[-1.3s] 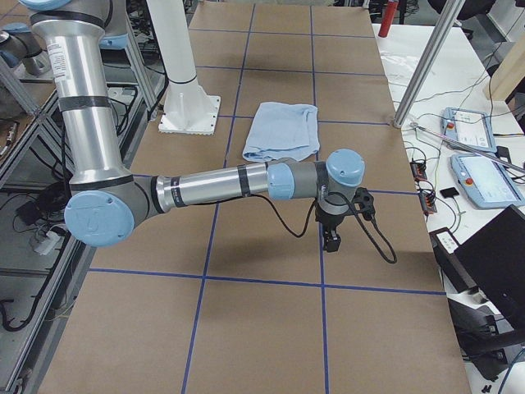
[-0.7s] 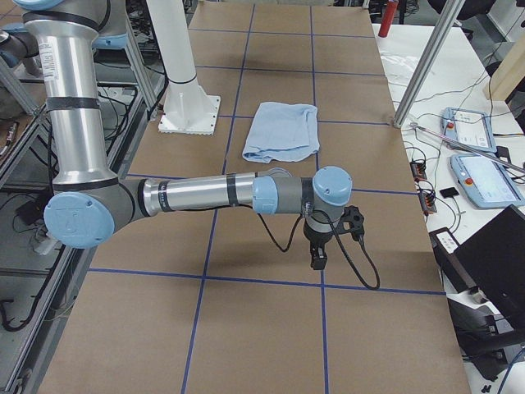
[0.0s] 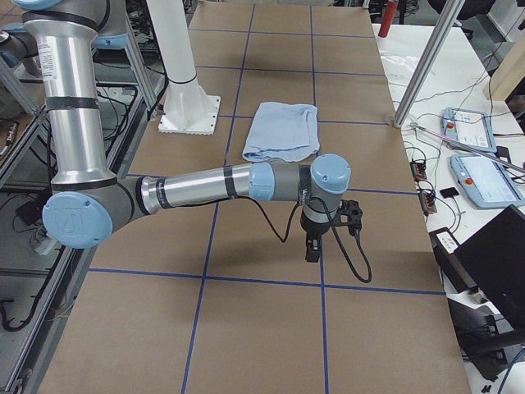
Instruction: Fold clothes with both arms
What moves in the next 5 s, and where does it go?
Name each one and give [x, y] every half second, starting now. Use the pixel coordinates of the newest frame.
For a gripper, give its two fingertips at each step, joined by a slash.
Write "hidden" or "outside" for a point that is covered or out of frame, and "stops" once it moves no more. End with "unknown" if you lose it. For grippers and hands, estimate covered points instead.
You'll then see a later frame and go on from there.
robot's right gripper: [308, 230]/[309, 258] [299, 230]/[298, 258] [288, 235]/[285, 264] [283, 241]/[279, 270] [282, 248]/[279, 276] [287, 248]/[284, 277] [293, 255]/[291, 284] [295, 247]/[292, 276] stops

